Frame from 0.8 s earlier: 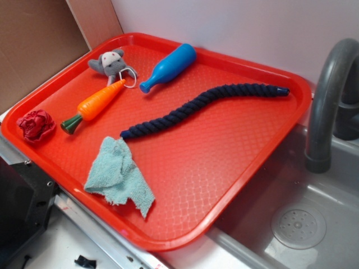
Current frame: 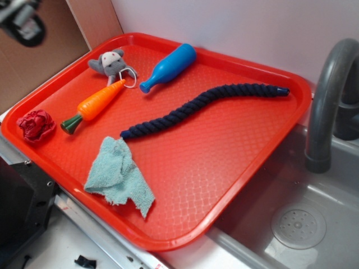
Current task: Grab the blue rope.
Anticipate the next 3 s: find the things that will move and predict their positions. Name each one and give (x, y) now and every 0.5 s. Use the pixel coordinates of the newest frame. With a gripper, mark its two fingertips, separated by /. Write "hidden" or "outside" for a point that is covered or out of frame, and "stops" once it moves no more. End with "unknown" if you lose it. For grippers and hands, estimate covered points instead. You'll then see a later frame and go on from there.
dark blue rope: (203, 100) (203, 100) (203, 100) (203, 100) (195, 99) (171, 85) (147, 51)
robot's right gripper: (17, 12)/(44, 23) (125, 45)/(148, 63) (171, 86)/(194, 104) (186, 99)/(206, 116) (195, 100)/(205, 109) (165, 84)/(176, 92) (117, 27)/(130, 32)

